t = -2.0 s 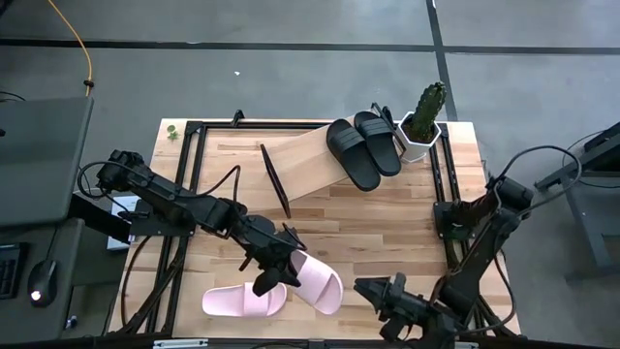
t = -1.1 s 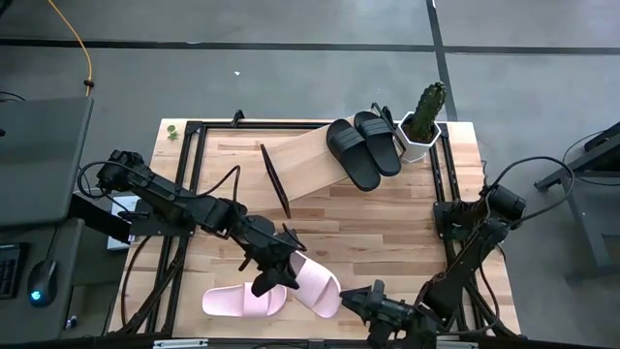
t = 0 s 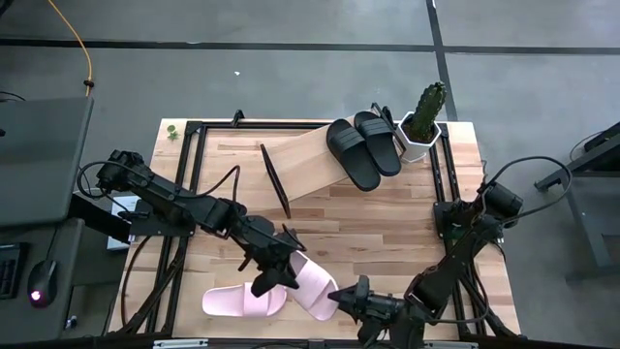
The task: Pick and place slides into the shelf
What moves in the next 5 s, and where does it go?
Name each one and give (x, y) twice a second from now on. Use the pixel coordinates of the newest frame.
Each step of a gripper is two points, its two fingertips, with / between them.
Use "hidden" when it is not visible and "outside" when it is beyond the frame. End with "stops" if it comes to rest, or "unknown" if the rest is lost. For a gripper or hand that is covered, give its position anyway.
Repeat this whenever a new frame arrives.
pink slide sandal: (307, 283) (306, 283) (307, 282) (307, 280) (308, 268) (313, 261) (319, 244) (325, 218) (328, 194) (320, 179) (320, 163)
robot's left gripper: (298, 286)/(298, 287) (299, 285)/(298, 287) (299, 284)/(299, 286) (299, 283)/(299, 285) (302, 278)/(299, 288) (302, 252)/(299, 264) (295, 226)/(291, 238) (290, 221)/(285, 234) stops
robot's right gripper: (328, 300)/(326, 295) (326, 300)/(326, 299) (327, 297)/(326, 296) (327, 295)/(327, 295) (328, 290)/(328, 289) (332, 292)/(332, 291) (340, 276)/(340, 276) (343, 242)/(343, 242) (339, 214)/(339, 213) (328, 196)/(328, 195) (330, 175)/(330, 174)

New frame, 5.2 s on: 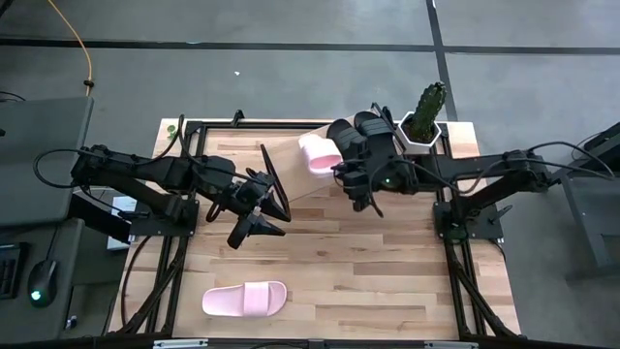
pink slide sandal: (321, 156) (322, 154) (325, 158) (326, 161) (327, 164) stops
robot's right gripper: (331, 171)/(331, 170) (333, 168)/(333, 167) (338, 176)/(338, 175) (342, 181)/(341, 178) (343, 188)/(342, 185) (343, 188)/(341, 180) (340, 199)/(338, 185) (343, 190)/(343, 177) (346, 198)/(346, 185) (346, 197)/(345, 183) (348, 202)/(347, 186)

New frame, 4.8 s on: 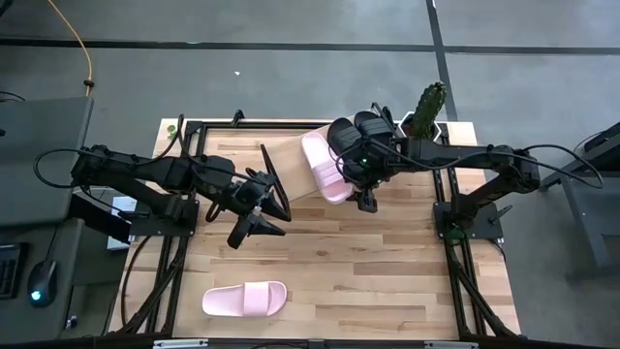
robot's left gripper: (290, 222)/(285, 234) (290, 222)/(285, 234) (289, 222)/(284, 235) (284, 216)/(281, 229) (284, 209)/(282, 223) (285, 200)/(285, 213) stops
robot's right gripper: (346, 200)/(345, 184) (350, 205)/(349, 189) (346, 208)/(343, 190) (335, 226)/(328, 206) (323, 224)/(319, 206) (315, 207)/(315, 206) (313, 204)/(313, 203) (316, 200)/(316, 200) (322, 198)/(322, 198) (325, 196)/(325, 196) (335, 185)/(335, 185)

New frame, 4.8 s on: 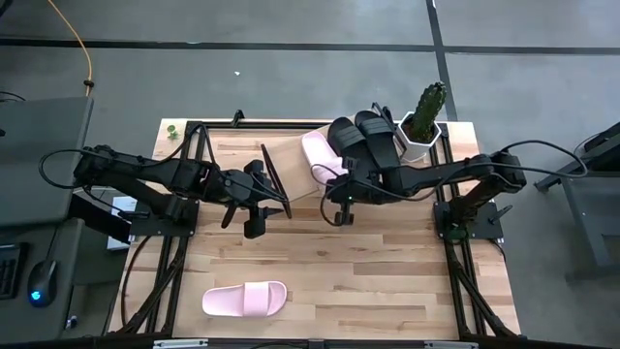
robot's right gripper: (329, 190)/(329, 190) (332, 183)/(332, 183) (335, 176)/(335, 176) (345, 172)/(345, 172) (347, 170)/(347, 170) (346, 175)/(346, 175) (342, 180)/(344, 173) (344, 182)/(346, 174) (343, 182)/(347, 174) (334, 194)/(336, 186) (319, 221)/(318, 211)

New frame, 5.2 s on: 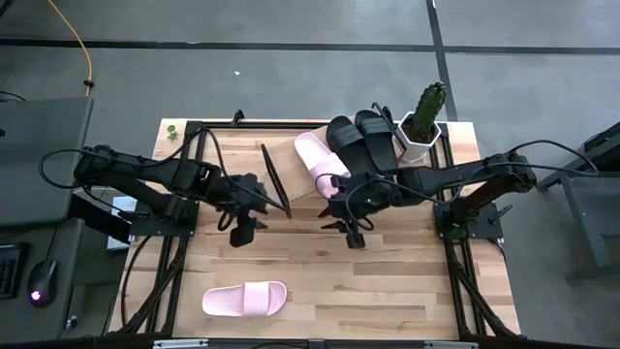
robot's left gripper: (266, 215)/(266, 227) (258, 251)/(256, 263) (258, 268)/(257, 279) (244, 284)/(244, 294) (235, 291)/(236, 301) (241, 297)/(243, 307) (241, 297)/(244, 307) (241, 296)/(245, 306) (245, 303)/(248, 313) (248, 300)/(250, 310) (248, 302)/(250, 308)
robot's right gripper: (321, 227)/(319, 218) (318, 231)/(316, 222) (314, 233)/(312, 224) (316, 242)/(313, 233) (319, 256)/(317, 247) (320, 261)/(318, 251) (319, 261)/(317, 252) stops

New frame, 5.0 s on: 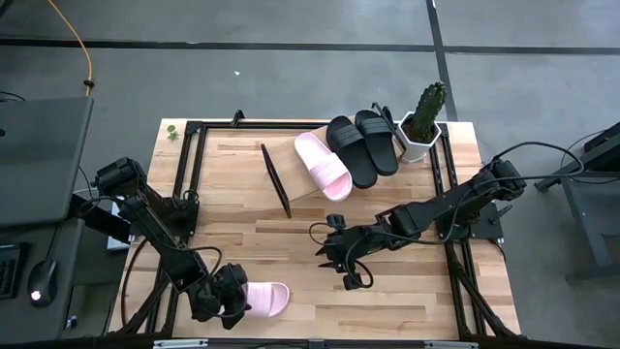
pink slide sandal: (248, 300) (251, 301) (255, 298) (265, 299) (275, 303) (279, 308) (281, 311) (280, 315) (281, 317) (282, 317) (287, 314)
robot's left gripper: (248, 302)/(250, 308) (249, 305)/(249, 305) (251, 303)/(251, 303) (261, 304)/(261, 304) (266, 311)/(266, 311) (267, 314)/(267, 314) (269, 317)/(269, 317) (266, 323)/(266, 323) (263, 324)/(263, 324) (263, 325)/(263, 325) (272, 315)/(272, 315)
robot's right gripper: (319, 266)/(316, 256) (319, 266)/(316, 256) (317, 261)/(315, 252) (320, 263)/(318, 254) (327, 275)/(324, 265) (326, 292)/(322, 284) (324, 301)/(319, 293) (329, 321)/(322, 312) (322, 326)/(317, 318) (321, 328)/(316, 319) (322, 332)/(316, 323)

